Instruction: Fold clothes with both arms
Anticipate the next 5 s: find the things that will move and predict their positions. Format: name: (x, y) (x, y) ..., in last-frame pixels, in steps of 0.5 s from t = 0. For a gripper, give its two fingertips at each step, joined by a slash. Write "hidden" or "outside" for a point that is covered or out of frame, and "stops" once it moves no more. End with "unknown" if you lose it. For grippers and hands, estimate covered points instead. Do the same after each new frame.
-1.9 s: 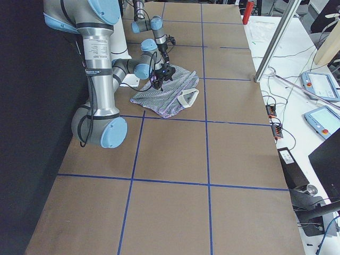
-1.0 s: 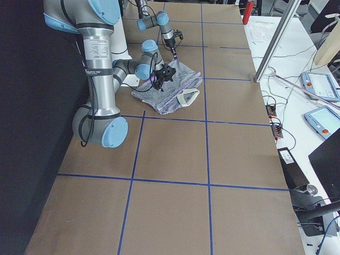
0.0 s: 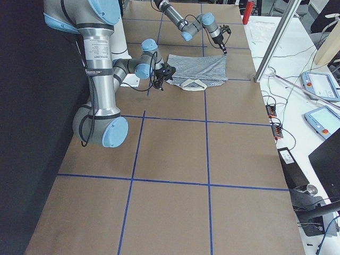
robot's left gripper: (226, 54)/(226, 55) (215, 46)/(215, 48) (209, 43)/(210, 45) (208, 43)/(209, 45) (207, 45)/(208, 46) (206, 45)/(207, 47) stops
robot's right gripper: (172, 81)/(163, 90) (176, 72)/(169, 82) (176, 67)/(173, 75) (173, 66)/(174, 74) (170, 68)/(172, 76) (168, 71)/(169, 78) (166, 76)/(168, 82) (164, 82)/(166, 88) (171, 75)/(173, 82) (179, 73)/(181, 80) (181, 77)/(183, 84)

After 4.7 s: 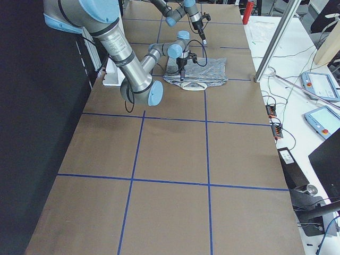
robot's left gripper: (205, 44)/(206, 45) (204, 44)/(205, 45) (204, 43)/(204, 45) (203, 43)/(204, 44) (203, 43)/(204, 44) (202, 43)/(203, 44) (202, 43)/(202, 44) (198, 44)/(199, 45) (196, 45)/(198, 46) stops
robot's right gripper: (180, 74)/(182, 81) (182, 81)/(183, 88) (181, 80)/(182, 87) (191, 74)/(190, 81) (204, 76)/(204, 83) (212, 82)/(212, 89) (208, 74)/(206, 82) (188, 70)/(183, 78) (178, 75)/(172, 80) (172, 75)/(166, 80) (169, 77)/(164, 81)

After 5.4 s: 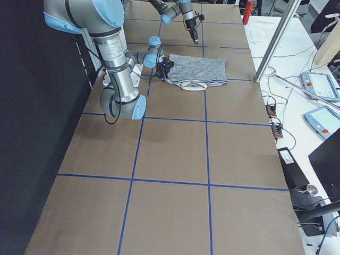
robot's left gripper: (196, 45)/(197, 46) (196, 45)/(197, 46) (196, 45)/(197, 46) (196, 45)/(197, 45) (196, 45)/(197, 45) (195, 45)/(197, 45) (195, 43)/(196, 44) (194, 43)/(196, 44) (192, 44)/(194, 44) (180, 52)/(182, 53) (168, 56)/(171, 57)

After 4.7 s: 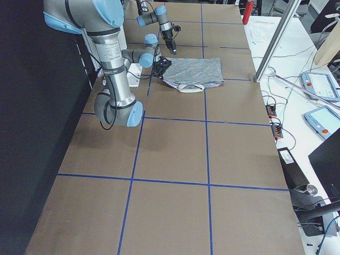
striped shirt with white collar: (192, 74) (192, 74) (192, 74) (189, 74) (184, 74) (180, 75) (179, 75) (184, 74) (188, 74) (190, 75) (191, 76)
robot's left gripper: (173, 55)/(176, 56) (166, 57)/(169, 58) (164, 58)/(166, 60) (164, 59)/(165, 60) (163, 59)/(163, 59) (155, 55)/(155, 55) (153, 48)/(153, 48) (170, 45)/(170, 45) (186, 46)/(186, 46) (205, 54)/(205, 54) (211, 48)/(213, 50)
robot's right gripper: (162, 79)/(162, 80) (162, 79)/(162, 80) (162, 79)/(162, 79) (162, 79)/(162, 79) (162, 79)/(162, 79) (153, 77)/(153, 77) (154, 69)/(154, 69) (177, 66)/(177, 66) (195, 70)/(195, 70) (213, 77)/(212, 78) (228, 75)/(222, 84)

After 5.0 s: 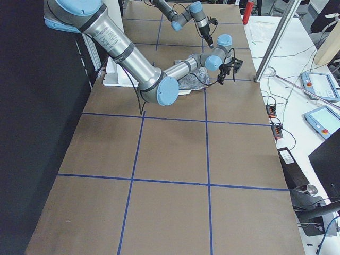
robot's left gripper: (211, 48)/(213, 50) (205, 37)/(206, 38) (205, 13)/(204, 15) (202, 2)/(201, 3) outside outside outside/(190, 1) outside/(187, 1) stops
robot's right gripper: (228, 75)/(222, 84) (228, 96)/(225, 107) (226, 132)/(227, 147) (207, 159)/(209, 178) (201, 165)/(204, 184) (197, 167)/(200, 186) (196, 167)/(199, 185) (195, 168)/(198, 186) (194, 169)/(197, 187) (192, 165)/(195, 183) (192, 161)/(195, 178)

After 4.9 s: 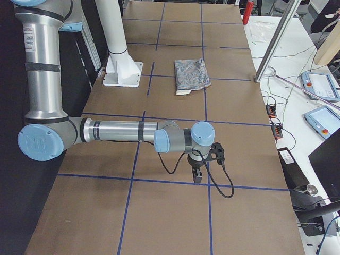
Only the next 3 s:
robot's right gripper: (192, 161)/(195, 179) (192, 159)/(196, 176) (191, 155)/(195, 173) stops

